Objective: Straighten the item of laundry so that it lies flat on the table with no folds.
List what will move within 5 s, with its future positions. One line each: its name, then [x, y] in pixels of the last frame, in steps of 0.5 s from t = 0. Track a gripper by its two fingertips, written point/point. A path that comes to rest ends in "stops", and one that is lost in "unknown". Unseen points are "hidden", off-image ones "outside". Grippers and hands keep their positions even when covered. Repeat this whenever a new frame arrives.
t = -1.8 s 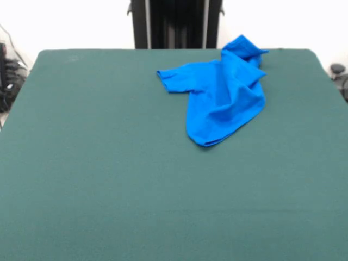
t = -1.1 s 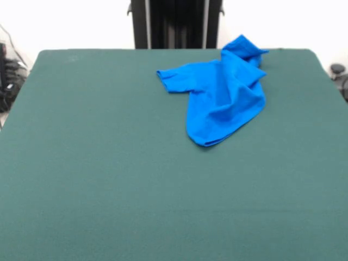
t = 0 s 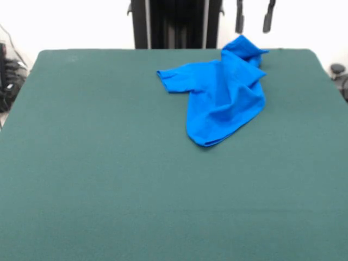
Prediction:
gripper: [266, 36]/[247, 37] [259, 60]/[240, 61] [252, 67]/[235, 68] [251, 70]/[234, 71] [255, 75]/[240, 77] [256, 79]/[241, 80] [256, 79]/[241, 80] [256, 79]/[241, 80] [257, 79]/[242, 80] [250, 81]/[250, 81] [250, 80]/[250, 80]

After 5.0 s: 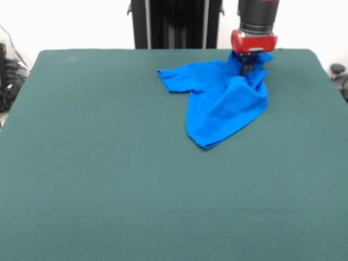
blue t-shirt: [223, 95] [223, 96] [229, 98] [237, 97] [237, 97] [236, 98] [236, 99] [237, 99] [238, 99] stops
gripper: [250, 80]/[250, 80] [250, 81]/[250, 81] [256, 75]/[256, 75] [258, 65]/[258, 65] [258, 64]/[258, 64] [258, 65]/[258, 65] [256, 68]/[256, 68] [258, 69]/[258, 69] [260, 68]/[260, 68] [264, 68]/[264, 68] [267, 68]/[267, 68]

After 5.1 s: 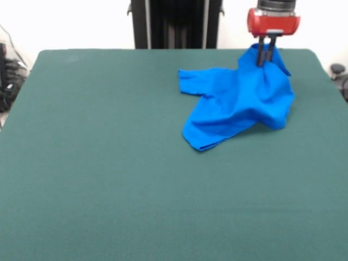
blue t-shirt: [240, 98] [243, 98] [247, 99] [252, 99] stops
gripper: [267, 68]/[267, 68] [270, 68]/[270, 68] [275, 72]/[275, 72] [283, 73]/[283, 73] [287, 74]/[287, 74] [279, 91]/[279, 91] [276, 97]/[276, 97] [276, 97]/[276, 97] [281, 98]/[266, 97] stops

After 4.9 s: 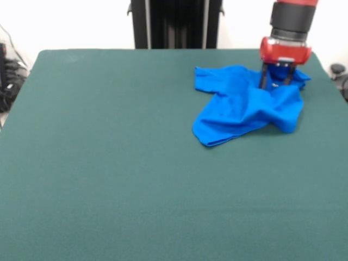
gripper: [285, 96]/[268, 95] [299, 79]/[280, 78] [293, 81]/[273, 80] [268, 76]/[249, 75] [250, 73]/[231, 73] [250, 68]/[232, 68] [245, 57]/[227, 58] [230, 56]/[214, 56] [228, 58]/[211, 59] [229, 63]/[213, 65] [229, 64]/[214, 66]

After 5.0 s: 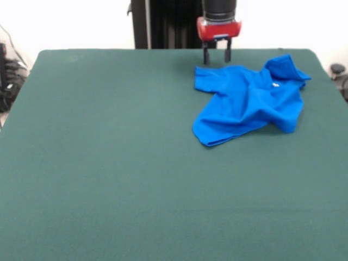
gripper: [229, 64]/[214, 66] [226, 64]/[210, 65] [211, 62]/[194, 63] [211, 63]/[194, 63] [220, 67]/[204, 68] [223, 71]/[207, 72] [222, 72]/[206, 72] stops

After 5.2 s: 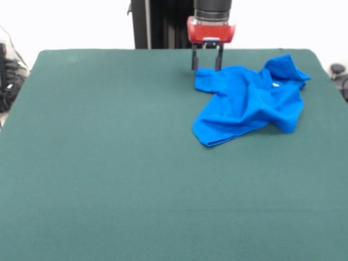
blue t-shirt: [251, 99] [251, 99] [251, 99] [250, 100] [250, 100] [250, 100] [250, 100] [250, 100] [249, 98] [245, 96] [228, 97]
gripper: [219, 72]/[202, 72] [215, 86]/[198, 85] [215, 86]/[198, 85] [210, 86]/[209, 86] [209, 86]/[209, 86] [209, 86]/[209, 86] [209, 85]/[209, 85] [208, 85]/[208, 85] [208, 81]/[208, 81] [207, 69]/[207, 69] [173, 62]/[173, 62]

